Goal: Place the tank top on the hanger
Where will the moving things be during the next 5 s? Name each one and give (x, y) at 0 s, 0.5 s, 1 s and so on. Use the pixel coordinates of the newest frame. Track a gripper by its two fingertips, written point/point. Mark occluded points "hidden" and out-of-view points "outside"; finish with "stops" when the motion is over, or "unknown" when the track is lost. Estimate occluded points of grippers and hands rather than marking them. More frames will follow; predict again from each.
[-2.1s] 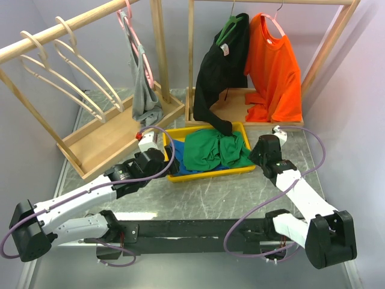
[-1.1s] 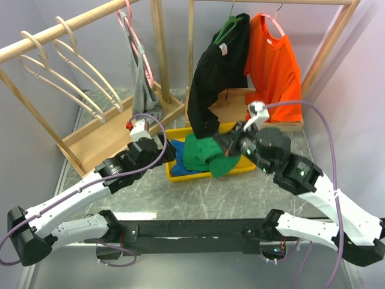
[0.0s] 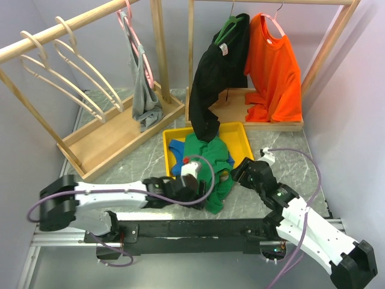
green tank top: (208, 170) (208, 169) (209, 168) (205, 129) (213, 108) (204, 156) (202, 172) stops
blue garment: (200, 158) (200, 158) (200, 158) (200, 158) (200, 158) (204, 149) (201, 146) stops
robot's left gripper: (190, 198)/(205, 202) (199, 199)/(212, 200) (196, 191)/(196, 191) (174, 109)/(174, 109) (155, 48)/(155, 48) (172, 126)/(172, 126) (174, 151)/(186, 151) (173, 109)/(193, 110) (109, 75)/(136, 63) (75, 77)/(98, 65) (82, 75)/(98, 67)
robot's right gripper: (232, 172)/(242, 176) (228, 173)/(237, 176) (235, 169)/(235, 169) (251, 100)/(251, 100) (285, 43)/(285, 43) (232, 132)/(232, 132) (223, 152)/(227, 153) (221, 144)/(233, 147) (222, 148)/(234, 150) (221, 149)/(233, 151) (221, 151)/(233, 153)

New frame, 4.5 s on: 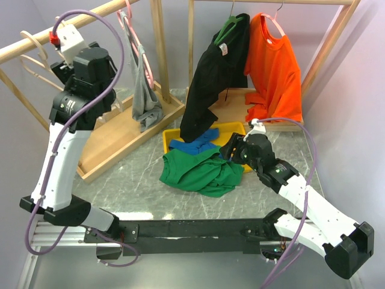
beige hanger: (86, 71) (86, 71) (87, 68) (98, 70) (116, 90) (113, 96) (118, 106) (161, 141) (172, 162) (173, 167) (176, 170)
robot's left gripper: (74, 77)/(96, 65) (83, 75)/(98, 68) (94, 69)/(95, 68) (103, 72)/(104, 71) (117, 93)/(118, 92) (111, 101)/(112, 101) (118, 100)/(119, 100) (168, 148)/(169, 149) (159, 166)/(160, 167) (162, 170)/(162, 170) (166, 172)/(167, 172)
robot's right gripper: (221, 149)/(233, 151) (221, 151)/(233, 153) (221, 151)/(234, 153) (221, 152)/(233, 153) (221, 152)/(233, 153) (221, 152)/(234, 153) (224, 153)/(237, 155) (231, 163)/(241, 165) (228, 157)/(236, 159) (225, 155)/(232, 157) (228, 157)/(228, 157)

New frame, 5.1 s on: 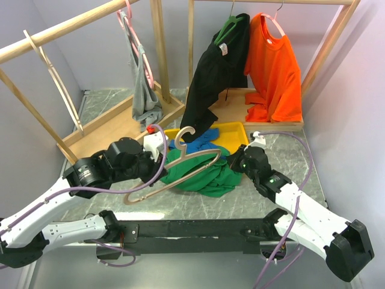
green tank top: (202, 172) (203, 171) (203, 170) (204, 169) (208, 169) stops
beige hanger: (176, 170) (178, 169) (182, 165) (189, 161) (197, 156) (206, 154) (212, 155) (215, 155) (219, 156) (220, 156) (222, 158)
robot's left gripper: (167, 172)/(167, 172) (169, 171)/(170, 171) (172, 166)/(172, 167) (177, 167)/(178, 168) (188, 161)/(188, 162) (197, 158)/(197, 158) (202, 156)/(202, 157) (204, 155)/(204, 155) (207, 155)/(207, 156) (204, 145)/(210, 151) (172, 133)/(182, 134)
robot's right gripper: (228, 157)/(228, 157) (226, 150)/(226, 150) (226, 149)/(226, 149) (220, 142)/(220, 142) (221, 139)/(221, 139) (229, 143)/(231, 143) (221, 142)/(234, 139) (214, 135)/(227, 131) (219, 136)/(223, 136) (222, 136)/(224, 136) (223, 141)/(226, 140)

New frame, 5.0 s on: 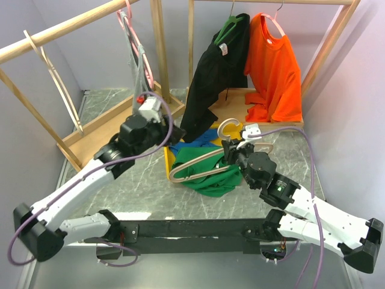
beige hanger: (222, 158) (226, 159) (230, 158) (232, 158) (232, 158) (232, 158) (233, 158) (234, 157) (237, 156) (238, 154) (234, 151)
robot's left gripper: (174, 131)/(185, 132) (162, 163)/(169, 163) (163, 169)/(167, 169) (174, 181)/(180, 183) (191, 173)/(200, 178) (191, 176)/(200, 182) (197, 180)/(197, 180) (182, 167)/(182, 167) (177, 158)/(177, 158) (178, 153)/(178, 153) (182, 142)/(183, 142)
robot's right gripper: (223, 140)/(226, 140) (227, 142)/(230, 142) (233, 142)/(236, 142) (234, 140)/(237, 141) (234, 141)/(237, 141) (234, 141)/(237, 141) (234, 141)/(237, 141) (236, 140)/(239, 140) (240, 139)/(243, 140) (240, 139)/(243, 139) (236, 136)/(239, 136)

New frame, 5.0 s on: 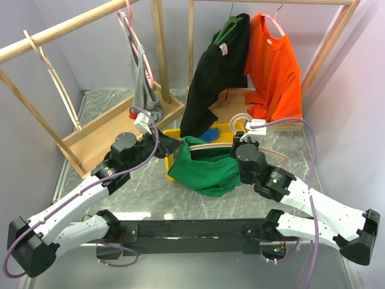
beige hanger: (233, 152) (232, 145) (222, 144) (215, 144) (216, 147) (217, 149) (219, 145) (220, 145) (220, 142) (216, 142) (202, 149)
robot's left gripper: (182, 142)/(183, 142) (183, 131)/(184, 130) (186, 121)/(186, 121) (178, 120)/(186, 123) (164, 139)/(170, 144) (180, 154)/(183, 157) (186, 153)/(188, 155) (193, 146)/(196, 149) (199, 143)/(201, 146) (202, 149)/(202, 149) (190, 154)/(190, 155)
robot's right gripper: (236, 136)/(239, 136) (238, 129)/(241, 129) (226, 124)/(230, 124) (218, 125)/(221, 125) (222, 129)/(225, 129) (221, 130)/(224, 129) (224, 127)/(228, 127) (223, 128)/(226, 128) (224, 125)/(227, 125) (220, 126)/(224, 125) (222, 129)/(238, 126)

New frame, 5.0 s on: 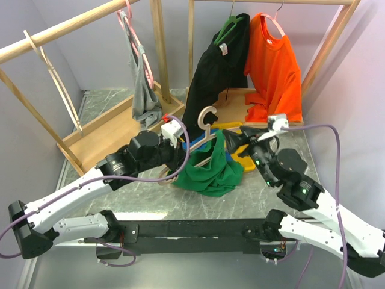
green tank top: (209, 168) (205, 165) (202, 161) (200, 151) (185, 137) (182, 131) (179, 129) (163, 129) (150, 143) (148, 154) (140, 154)
beige hanger: (202, 149) (194, 140) (190, 134) (183, 119) (172, 100) (171, 92) (169, 90) (146, 101) (136, 123) (133, 140) (118, 142)
robot's left gripper: (190, 154)/(190, 155) (180, 149)/(180, 150) (175, 143)/(176, 144) (167, 132)/(168, 132) (157, 114)/(158, 115) (157, 107)/(158, 108) (155, 106)/(156, 106) (134, 115)/(135, 115) (125, 135)/(126, 135) (123, 148)/(124, 148) (111, 152)/(112, 152)
robot's right gripper: (222, 129)/(238, 126) (207, 145)/(221, 140) (207, 142)/(215, 138) (218, 115)/(221, 114) (211, 155)/(228, 150) (191, 165)/(206, 158) (186, 159)/(199, 155) (172, 153)/(172, 153) (157, 160)/(157, 160) (155, 164)/(155, 164) (153, 165)/(153, 165)

